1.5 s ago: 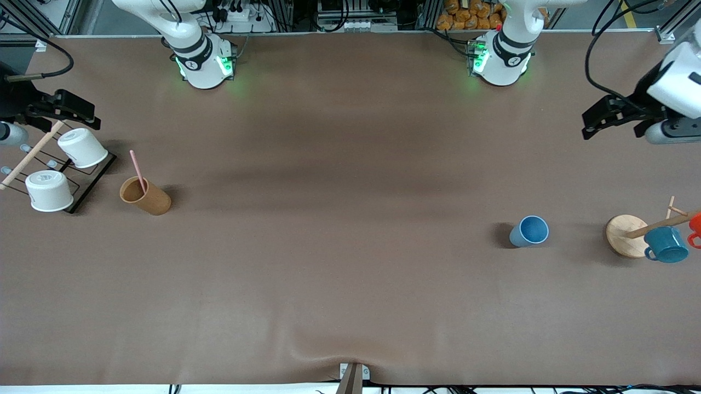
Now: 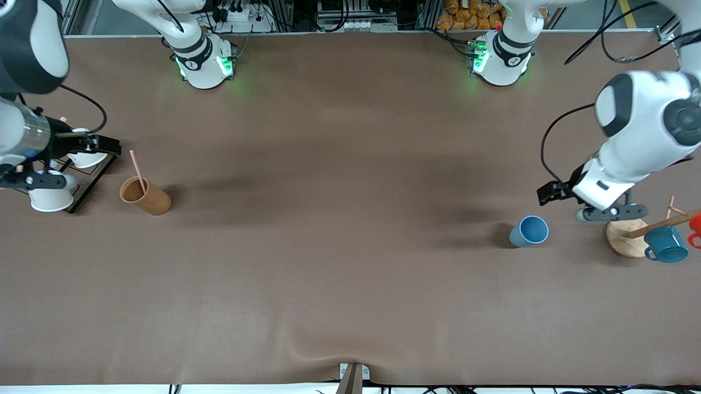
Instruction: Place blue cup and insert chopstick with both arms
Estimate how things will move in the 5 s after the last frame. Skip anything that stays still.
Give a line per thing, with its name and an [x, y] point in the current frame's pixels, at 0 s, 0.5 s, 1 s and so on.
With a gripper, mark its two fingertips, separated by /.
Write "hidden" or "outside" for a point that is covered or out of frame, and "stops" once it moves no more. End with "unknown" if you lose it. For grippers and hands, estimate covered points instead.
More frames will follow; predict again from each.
blue cup: [529, 231] [529, 231] [529, 231] [528, 232] [517, 235] [459, 222] [404, 205] [365, 198] [357, 196] stops
pink chopstick: [140, 178] [140, 178] [140, 178] [140, 178] [140, 178] [140, 178] [137, 179] [126, 180] [118, 178] [125, 181] [173, 183]
robot's left gripper: [542, 204]/[577, 202] [538, 225]/[569, 224] [539, 233]/[562, 232] [540, 235]/[552, 234] [535, 236]/[537, 236] [474, 222]/[475, 222] [417, 203]/[418, 203] [373, 194]/[375, 194] [366, 194]/[368, 193] [361, 198]/[374, 196] [383, 206]/[416, 196]
robot's right gripper: [79, 151]/[119, 152] [93, 155]/[129, 156] [107, 156]/[140, 156] [121, 157]/[152, 155] [125, 159]/[154, 157] [137, 159]/[142, 159] [135, 160]/[137, 160] [117, 154]/[119, 153] [105, 146]/[107, 146] [106, 151]/[109, 150] [134, 165]/[136, 163]

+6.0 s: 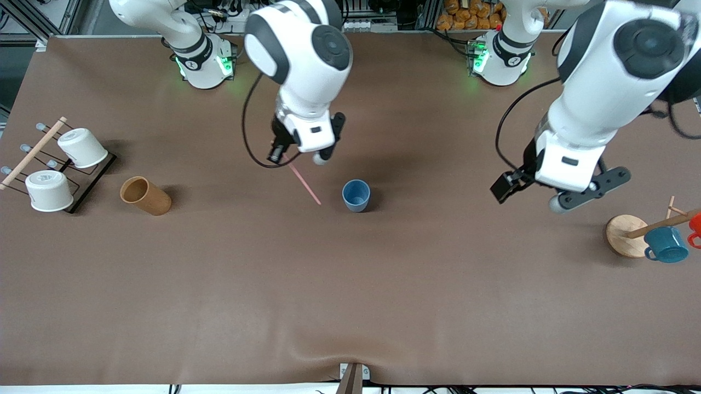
pink chopstick: [302, 181] [320, 179] [338, 177] [342, 179] [346, 182] [349, 184] [347, 187] stops
robot's left gripper: [501, 199]/[537, 182] [542, 181]/[585, 169] [583, 158]/[626, 149] [587, 135]/[630, 126] [583, 136]/[627, 128] [584, 137]/[628, 129] [582, 137]/[625, 130] [584, 137]/[627, 130] [584, 137]/[627, 130] [587, 133]/[630, 126] [590, 132]/[633, 126]
robot's right gripper: [274, 160]/[275, 158] [294, 171]/[294, 169] [308, 162]/[308, 160] [312, 159]/[312, 157] [315, 162]/[315, 160] [322, 170]/[322, 168] [323, 172]/[323, 170] [326, 181]/[325, 164] [331, 179]/[330, 151] [250, 192]/[266, 159] [142, 199]/[180, 172]

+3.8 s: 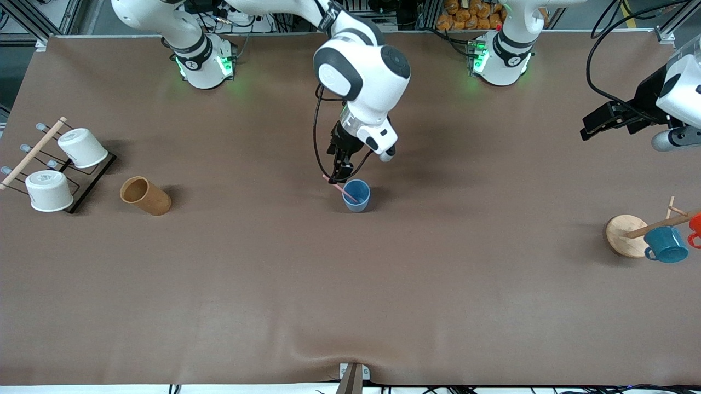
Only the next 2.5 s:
robot's right gripper: [331, 183]/[329, 155] [288, 182]/[296, 151] [170, 203]/[202, 172] [92, 176]/[134, 158] [38, 129]/[84, 123] [40, 120]/[85, 118]

